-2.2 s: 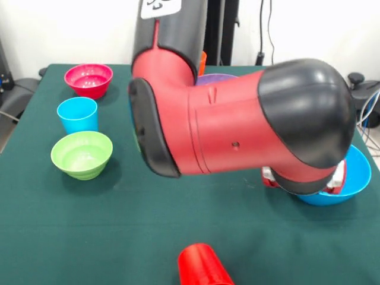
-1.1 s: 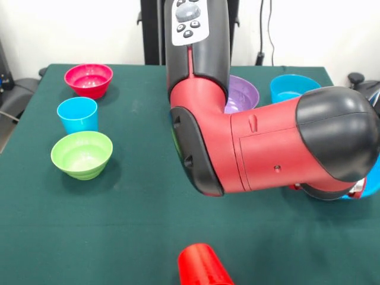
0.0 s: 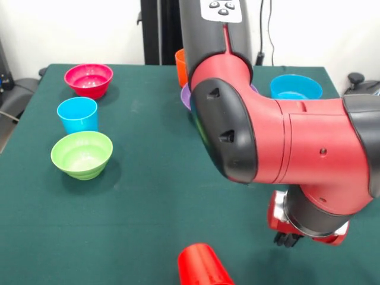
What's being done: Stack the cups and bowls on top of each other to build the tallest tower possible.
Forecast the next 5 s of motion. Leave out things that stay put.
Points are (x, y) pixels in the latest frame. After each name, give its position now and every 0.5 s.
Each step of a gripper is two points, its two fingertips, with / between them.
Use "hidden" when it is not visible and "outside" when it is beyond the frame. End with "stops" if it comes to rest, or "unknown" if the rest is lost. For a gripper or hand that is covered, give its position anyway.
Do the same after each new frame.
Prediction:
robot gripper: (278, 243)/(289, 245) (270, 249)/(283, 251) (239, 245)/(277, 251) (223, 226)/(262, 227) (249, 189)/(291, 184) (297, 151)/(342, 144) (327, 133)/(370, 126) (342, 125)/(379, 122) (348, 141)/(374, 140) (348, 155)/(358, 154) (338, 157)/(347, 156)

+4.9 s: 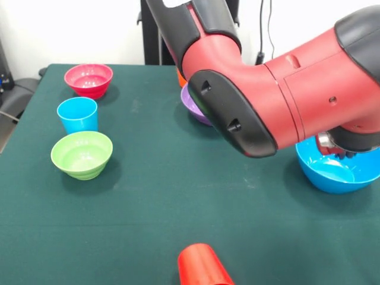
large blue bowl: (340, 159) (340, 159) (340, 159) (340, 159) (340, 159) (340, 160) (343, 162) (341, 164) (338, 174) (328, 187) (309, 198)
robot gripper: (340, 157)/(350, 157) (333, 155)/(342, 155) (327, 157)/(335, 157) (325, 170)/(334, 169) (324, 176)/(332, 176) (325, 185)/(334, 185) (328, 186)/(337, 186) (332, 188)/(340, 188) (326, 197)/(336, 198) (312, 211)/(322, 212) (290, 224)/(300, 226)

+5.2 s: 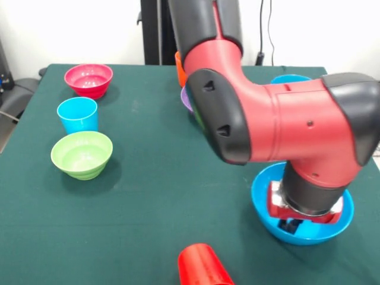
large blue bowl: (302, 203) (267, 208) (240, 208) (230, 200) (231, 193) stops
robot gripper: (281, 229)/(291, 232) (247, 235)/(257, 238) (219, 236)/(229, 239) (214, 206)/(223, 208) (227, 161)/(236, 162) (234, 153)/(243, 153) (236, 158)/(244, 159) (231, 172)/(241, 172) (219, 180)/(230, 181) (170, 191)/(182, 191) (114, 200)/(128, 199)

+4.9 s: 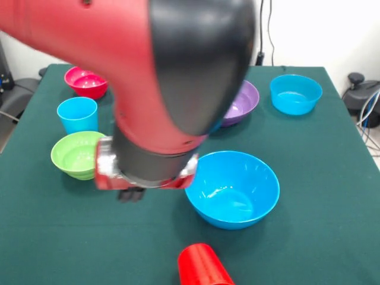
robot gripper: (125, 200)/(137, 199) (70, 199)/(95, 199) (39, 197)/(84, 195) (56, 182)/(100, 180) (84, 157)/(124, 159) (97, 115)/(132, 125) (91, 115)/(125, 127) (85, 148)/(118, 158) (85, 177)/(117, 186) (91, 181)/(121, 190) (92, 177)/(121, 185)

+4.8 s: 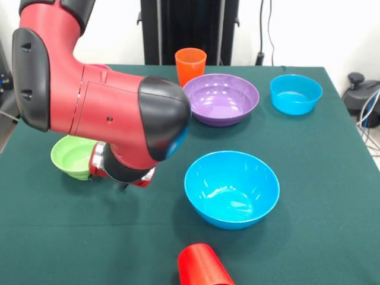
light green bowl: (82, 155) (80, 155) (80, 155) (80, 156) (80, 156) (80, 156) (80, 156) (80, 156) (80, 155) (74, 148) (64, 147)
robot gripper: (94, 180)/(122, 188) (86, 169)/(117, 178) (76, 159)/(108, 170) (75, 154)/(109, 165) (73, 159)/(107, 171) (70, 159)/(104, 171) (73, 156)/(105, 167) (83, 157)/(113, 169) (98, 163)/(127, 175) (97, 165)/(125, 177) (85, 166)/(113, 181)

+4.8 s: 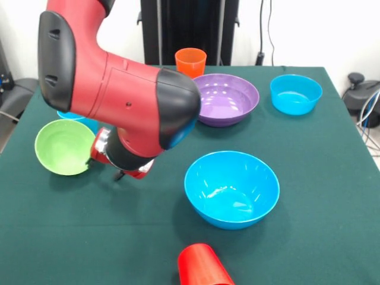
light green bowl: (65, 147) (60, 147) (55, 145) (52, 144) stops
robot gripper: (88, 165)/(116, 179) (77, 169)/(106, 184) (69, 169)/(98, 185) (63, 163)/(91, 178) (55, 152)/(83, 168) (51, 145)/(80, 161) (54, 142)/(83, 158) (61, 139)/(89, 154) (65, 137)/(92, 151) (70, 141)/(88, 150) (74, 148)/(81, 152)

